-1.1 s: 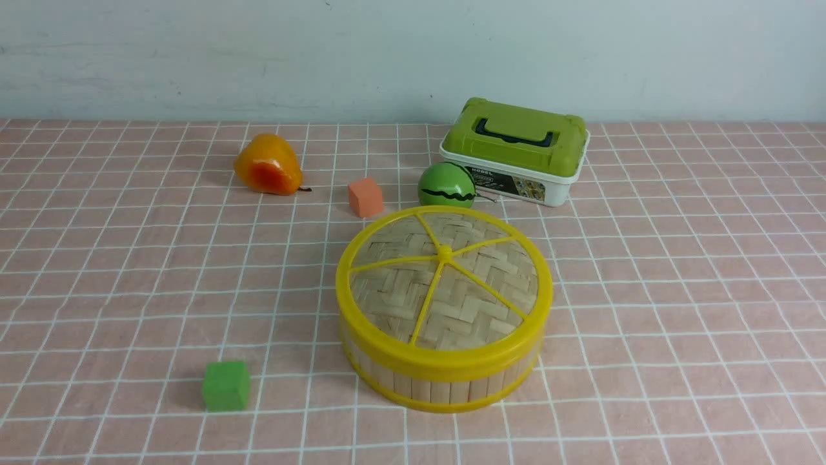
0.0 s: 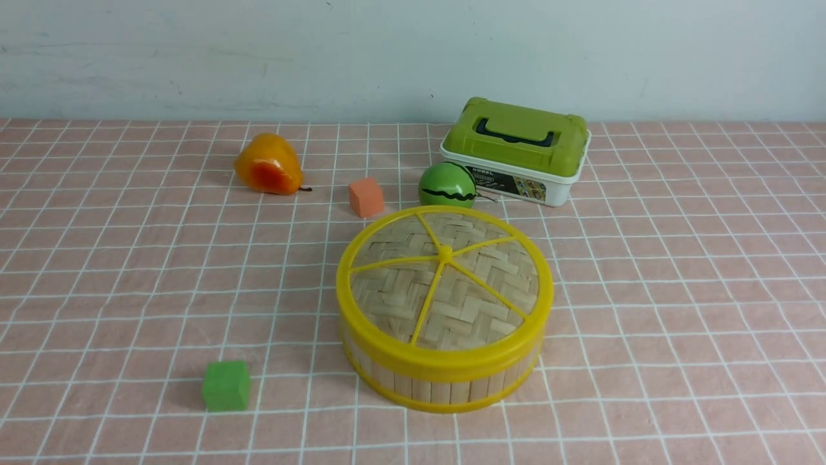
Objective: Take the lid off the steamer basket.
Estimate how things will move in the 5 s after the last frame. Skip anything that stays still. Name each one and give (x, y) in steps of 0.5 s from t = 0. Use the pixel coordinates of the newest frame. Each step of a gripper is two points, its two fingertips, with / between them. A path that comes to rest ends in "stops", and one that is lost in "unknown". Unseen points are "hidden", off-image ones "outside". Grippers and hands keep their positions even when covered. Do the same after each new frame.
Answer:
yellow-rimmed woven steamer lid: (444, 287) (444, 287) (444, 287) (444, 287) (444, 287) (444, 287) (520, 277) (684, 256) (671, 297) (636, 326) (626, 329)
bamboo steamer basket: (444, 314) (444, 314) (444, 314) (444, 314) (444, 314) (444, 314) (448, 315) (455, 317) (444, 318) (417, 319) (395, 320)
tan bun: hidden hidden hidden hidden hidden hidden hidden (471, 289) (459, 289) (433, 291) (412, 292)
tan bun: hidden hidden hidden hidden hidden hidden hidden (519, 323) (507, 322) (479, 322) (457, 323)
tan bun: hidden hidden hidden hidden hidden hidden hidden (463, 342) (451, 342) (424, 344) (401, 345)
robot's right gripper: outside outside outside (723, 257)/(725, 256) (490, 208)/(506, 199) (410, 237)/(445, 222) (431, 230)/(439, 226) (663, 157)/(674, 155) (649, 273)/(658, 273) (589, 270)/(599, 269) (630, 228)/(666, 228)

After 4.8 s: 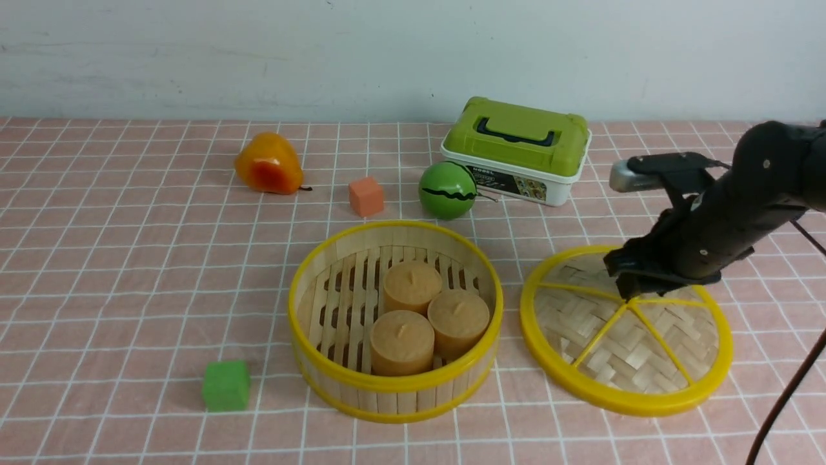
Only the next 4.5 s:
robot's right gripper: (612, 269)/(639, 270) (742, 179)/(748, 179) outside outside outside outside outside stops

